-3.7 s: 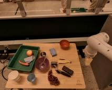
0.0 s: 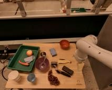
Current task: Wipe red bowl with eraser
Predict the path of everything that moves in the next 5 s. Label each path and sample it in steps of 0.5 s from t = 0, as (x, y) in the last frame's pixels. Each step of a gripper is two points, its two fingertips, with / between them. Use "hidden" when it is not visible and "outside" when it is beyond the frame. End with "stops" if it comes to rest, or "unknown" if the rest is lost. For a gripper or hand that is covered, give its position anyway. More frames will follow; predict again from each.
robot's right gripper: (79, 71)/(72, 58) (78, 72)/(70, 59) (76, 74)/(68, 60) (75, 73)/(68, 60) (75, 73)/(68, 61) (75, 73)/(68, 61) (75, 72)/(69, 61) (74, 73)/(68, 62) (74, 75)/(68, 64) (73, 75)/(68, 66) (72, 74)/(68, 67)

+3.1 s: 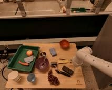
robot's right gripper: (75, 72)/(69, 61) (74, 74)/(68, 63) (74, 75)/(68, 64) (73, 75)/(68, 66) (71, 74)/(68, 68) (72, 73)/(68, 67) (71, 71)/(70, 69) (73, 74)/(68, 66) (74, 76)/(68, 65) (74, 75)/(68, 66) (74, 77)/(67, 66)

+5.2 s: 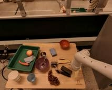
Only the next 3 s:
robot's right gripper: (74, 77)/(67, 66) (73, 78)/(66, 67) (73, 78)/(66, 67) (73, 78)/(65, 68) (72, 77)/(64, 67) (72, 75)/(63, 66) (71, 74)/(63, 65)

